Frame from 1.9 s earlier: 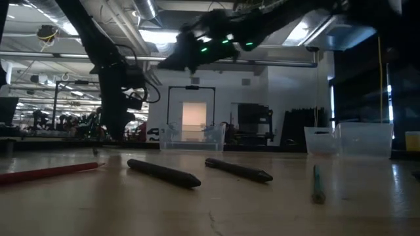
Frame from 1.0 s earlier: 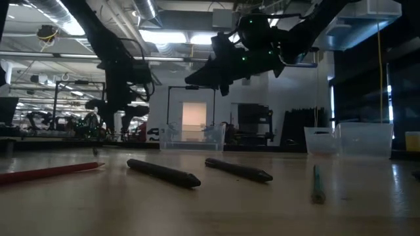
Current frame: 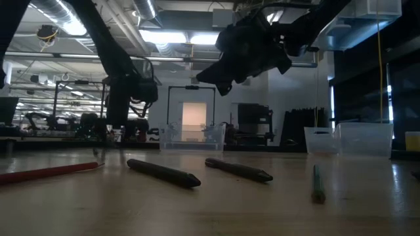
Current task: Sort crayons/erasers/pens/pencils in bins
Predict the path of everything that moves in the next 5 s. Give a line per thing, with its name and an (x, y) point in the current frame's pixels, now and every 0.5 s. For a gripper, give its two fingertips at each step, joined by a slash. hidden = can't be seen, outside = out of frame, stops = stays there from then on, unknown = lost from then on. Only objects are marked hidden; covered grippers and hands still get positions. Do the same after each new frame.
robot's left gripper: (106, 147)/(118, 147) (111, 143)/(123, 143) (100, 136)/(113, 137) (98, 134)/(111, 135) (111, 127)/(123, 130) (98, 125)/(106, 129) (96, 140)/(104, 144) (97, 140)/(105, 144) (99, 140)/(110, 144) (98, 133)/(109, 137) (95, 141)/(106, 145)
robot's right gripper: (197, 78)/(197, 79) (205, 87)/(205, 88) (207, 90)/(206, 91) (207, 90)/(206, 90) (206, 89)/(206, 90) (203, 84)/(203, 84) (202, 83)/(202, 84) (202, 84)/(202, 84) (201, 87)/(201, 88) (203, 91)/(203, 92) (203, 92)/(203, 92)

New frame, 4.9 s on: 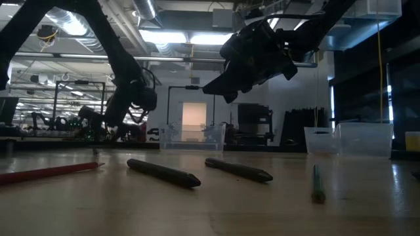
clear plastic bin: (192, 137) (192, 137) (192, 137) (192, 137) (192, 137) (192, 137) (192, 137) (193, 137) (198, 137) (199, 137) (206, 137)
robot's left gripper: (95, 142)/(106, 146) (95, 138)/(106, 142) (88, 137)/(99, 142) (81, 138)/(91, 143) (96, 141)/(106, 146) (121, 132)/(131, 135) (129, 134)/(139, 136) (126, 142)/(136, 144) (130, 141)/(140, 144) (129, 140)/(139, 143) (127, 144)/(137, 146)

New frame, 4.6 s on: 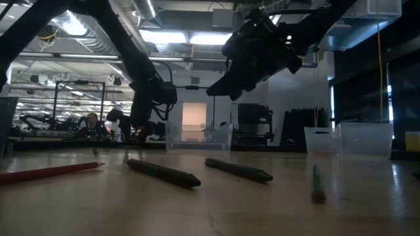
clear plastic bin: (199, 137) (207, 137) (216, 138) (219, 138) stops
slim dark pen: (112, 147) (112, 147) (113, 148) (109, 149) (107, 149) (115, 149) (150, 121) (202, 76) (216, 61) (222, 53) (226, 51)
robot's left gripper: (127, 142)/(137, 144) (127, 144)/(137, 146) (134, 130)/(141, 133) (112, 144)/(115, 146) (107, 152)/(108, 155) (112, 153)/(112, 154) (148, 128)/(148, 128) (207, 68)/(207, 68) (225, 50)/(225, 49) (229, 41)/(229, 41) (229, 42)/(230, 40)
robot's right gripper: (207, 94)/(207, 94) (210, 91)/(210, 91) (211, 86)/(210, 87) (212, 88)/(212, 89) (211, 87)/(211, 87) (209, 86)/(209, 87) (231, 43)/(231, 44) (225, 61)/(226, 68) (222, 53)/(222, 60) (221, 51)/(222, 54) (223, 55)/(223, 56)

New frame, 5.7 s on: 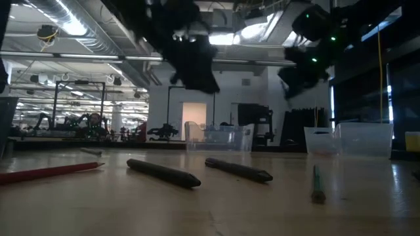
slim dark pen: (285, 92) (320, 125) (323, 150) stops
robot's left gripper: (213, 94)/(218, 92) (201, 139)/(206, 139) (203, 112)/(208, 111) (165, 119)/(170, 120) (206, 91)/(207, 89) (207, 93)/(207, 93) (216, 89)/(216, 89) (210, 96)/(212, 97) (221, 83)/(218, 82) (211, 87)/(205, 85) (194, 110)/(188, 110)
robot's right gripper: (286, 99)/(287, 99) (324, 123)/(326, 123) (311, 119)/(320, 116) (255, 90)/(259, 94) (256, 95)/(255, 99) (265, 108)/(265, 107) (310, 126)/(312, 126) (327, 121)/(333, 122) (354, 129)/(364, 132) (413, 146)/outside outside

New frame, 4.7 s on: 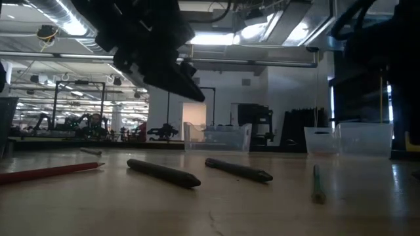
pink pencil: hidden hidden hidden hidden (299, 158) (265, 157) (264, 158) (266, 157) (269, 156) (272, 156) (271, 153)
robot's left gripper: (203, 100)/(197, 98) (192, 112)/(187, 112) (192, 114)/(186, 115) (175, 104)/(173, 107) (192, 83)/(191, 83) (180, 101)/(179, 103) (166, 109)/(167, 112) (166, 109)/(167, 112) (164, 110)/(165, 112) stops
robot's right gripper: outside outside outside outside (331, 100)/(331, 99) (251, 119)/(254, 119) (252, 154)/(257, 154) (262, 161)/(267, 161) (258, 137)/(261, 136) (267, 161)/(269, 159) (270, 165)/(271, 165)

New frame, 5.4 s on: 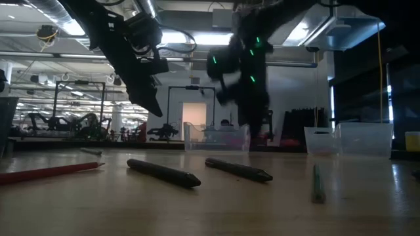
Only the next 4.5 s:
pink pencil: (259, 141) (209, 102) (212, 120) (215, 138) (217, 149) stops
green pencil: (318, 184) (318, 184) (318, 184) (318, 184) (318, 184) (318, 184) (306, 183) (295, 180) (262, 144) (216, 112)
black pen: (239, 170) (239, 170) (239, 170) (239, 170) (239, 170) (239, 170) (239, 170) (239, 170) (233, 170) (228, 170)
robot's right gripper: (256, 144)/(256, 143) (204, 99)/(205, 99) (216, 114)/(217, 114) (225, 113)/(226, 113) (271, 144)/(265, 143) (318, 148)/(303, 148) (336, 183)/(318, 181) (320, 189)/(317, 189) (300, 132)/(297, 132) (225, 115)/(225, 114)

